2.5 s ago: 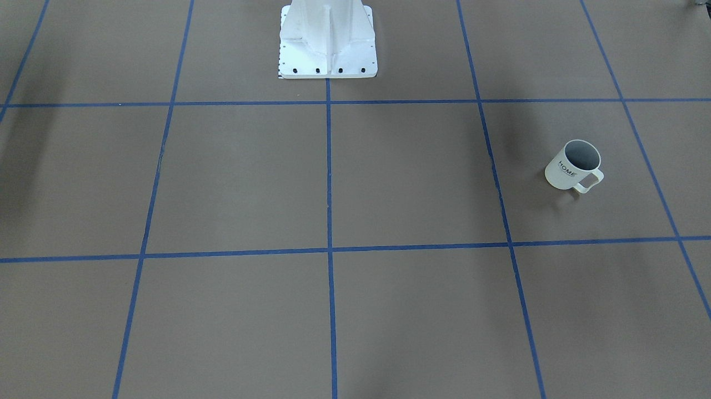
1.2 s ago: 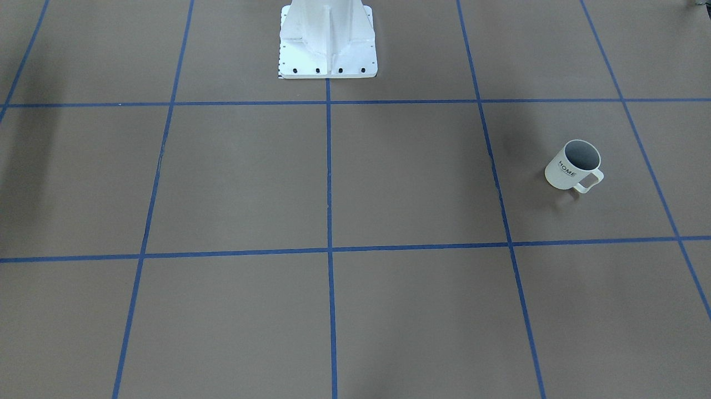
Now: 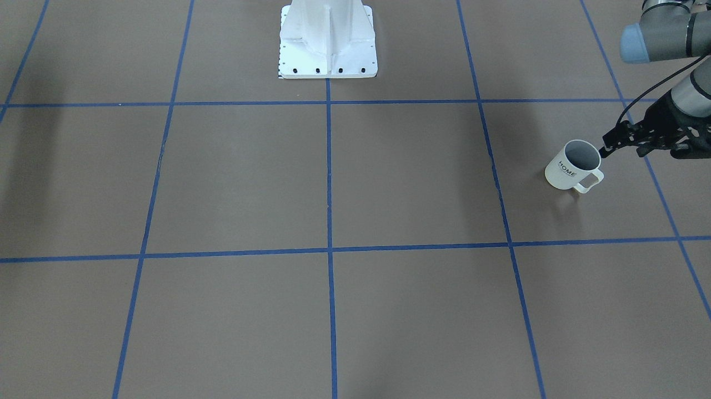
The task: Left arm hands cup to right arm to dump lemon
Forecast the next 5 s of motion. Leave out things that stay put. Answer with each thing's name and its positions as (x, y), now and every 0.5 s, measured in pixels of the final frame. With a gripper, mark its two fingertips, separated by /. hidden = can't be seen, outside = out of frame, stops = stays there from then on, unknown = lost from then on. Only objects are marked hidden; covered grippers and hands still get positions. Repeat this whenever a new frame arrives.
white mug: (573, 166) (573, 165) (572, 163) (571, 162) (558, 173) (545, 185) (508, 209) (463, 237) (425, 250) (392, 252) (359, 254)
yellow-green lemon: hidden hidden hidden hidden hidden hidden hidden (437, 253) (418, 254) (386, 256) (355, 258)
robot's left gripper: (637, 156)/(602, 157) (615, 154)/(580, 154) (602, 157)/(574, 157) (588, 158)/(586, 158) (602, 162)/(600, 162) (578, 173)/(576, 173) (502, 187)/(500, 188) (462, 226)/(460, 228) (417, 248)/(416, 250) (390, 249)/(387, 251) (360, 233)/(358, 234)
robot's right gripper: outside outside outside outside outside outside (59, 197)/outside (199, 198)/(143, 219) (281, 177)/(231, 192) (314, 172)/(266, 181) (324, 176)/(277, 182)

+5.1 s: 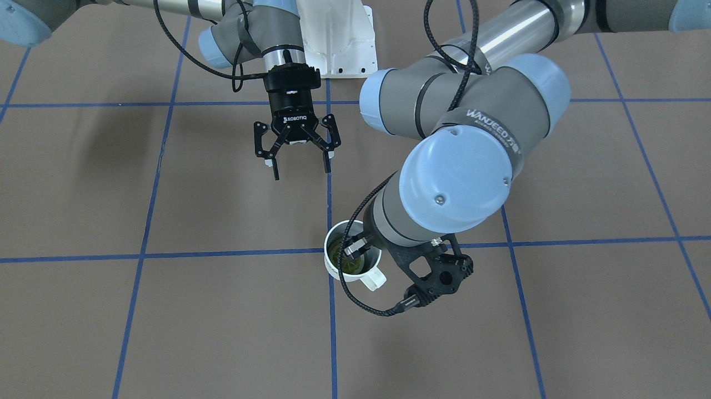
white mug: (353, 254) (339, 242) (325, 230) (315, 220) (316, 211) (317, 203) (317, 200) (312, 194) (308, 187) (303, 181) (298, 175)
yellow-green lemon: (349, 258) (336, 247) (323, 236) (314, 225) (315, 216) (315, 207) (315, 204) (311, 198) (307, 193) (302, 186) (296, 179)
robot's left gripper: (355, 230)/(353, 231) (337, 218)/(335, 219) (335, 214)/(333, 215) (334, 208)/(332, 209) (326, 195)/(324, 196) (336, 192)/(334, 193) (337, 189)/(335, 190) (331, 185)/(329, 186) (328, 177)/(326, 178) (324, 172)/(322, 173) (318, 163)/(316, 164)

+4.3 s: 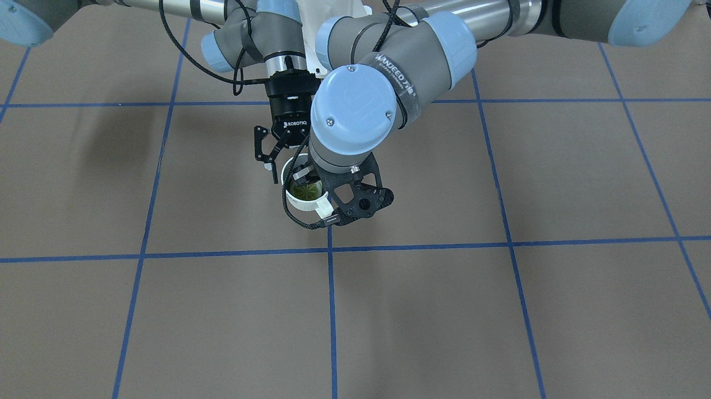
white mug: (306, 184) (300, 178) (297, 174) (297, 176) (274, 180) (216, 190) (116, 183) hidden hidden hidden hidden
yellow-green lemon: (304, 190) (299, 182) (296, 177) (296, 177) (274, 182) (221, 193) (126, 186) hidden hidden hidden hidden
robot's left gripper: (327, 175)/(324, 175) (320, 167)/(318, 168) (319, 163)/(316, 164) (320, 154)/(305, 159) (347, 154)/(297, 169) (383, 179)/(332, 196) (390, 178)/(338, 195) (393, 172)/(340, 187) (399, 167)/(346, 180) stops
robot's right gripper: (322, 180)/(275, 186) (322, 180)/(275, 186) (322, 180)/(276, 186) (321, 181)/(279, 187) (313, 186)/(270, 191) (249, 198)/(203, 204) (150, 196)/(103, 207) (38, 151)/outside outside outside outside

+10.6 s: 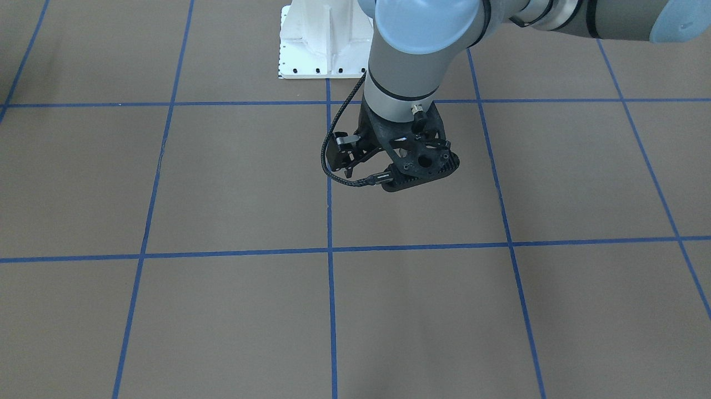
white mug: hidden hidden hidden hidden hidden hidden hidden (113, 252) (192, 235) (244, 219) (263, 202)
robot's left gripper: (400, 159)/(348, 173) (401, 160)/(349, 173) (401, 160)/(350, 174) (401, 159)/(349, 173) (400, 158)/(348, 170) (402, 153)/(350, 164) (412, 151)/(361, 160) (395, 170)/(346, 181) (367, 193)/(322, 207) (354, 194)/(308, 209) (349, 193)/(303, 207)
robot's right gripper: outside outside outside outside outside outside (31, 244)/outside (137, 250)/(86, 271) (216, 239)/(171, 255) (265, 219)/(222, 228) (294, 200)/(251, 206)

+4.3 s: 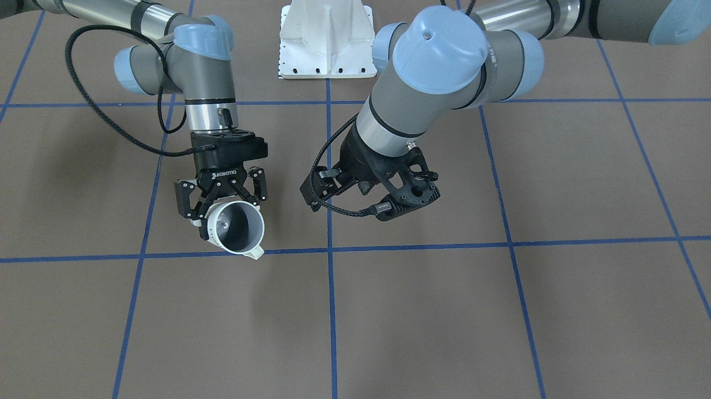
white mug: (234, 226) (254, 210) (274, 194) (284, 186) (286, 185) (286, 185) (286, 185) (308, 205) (340, 234) (379, 253) (450, 225)
robot's left gripper: (359, 193)/(313, 207) (351, 196)/(305, 210) (345, 190)/(301, 202) (336, 182)/(294, 193) (325, 178)/(289, 186) (315, 178)/(293, 183) (310, 180)/(300, 182) (311, 183)/(309, 183) (343, 209)/(341, 210) (418, 265)/(416, 266) (508, 259)/(506, 260)
robot's right gripper: (247, 228)/(204, 240) (285, 207)/(241, 214) (297, 197)/(254, 202) (300, 195)/(257, 200) (301, 195)/(258, 200) (301, 195)/(258, 200) (301, 195)/(258, 200) (300, 195)/(252, 200) (300, 193)/(253, 199) (292, 198)/(241, 208) (207, 225)/(149, 246)

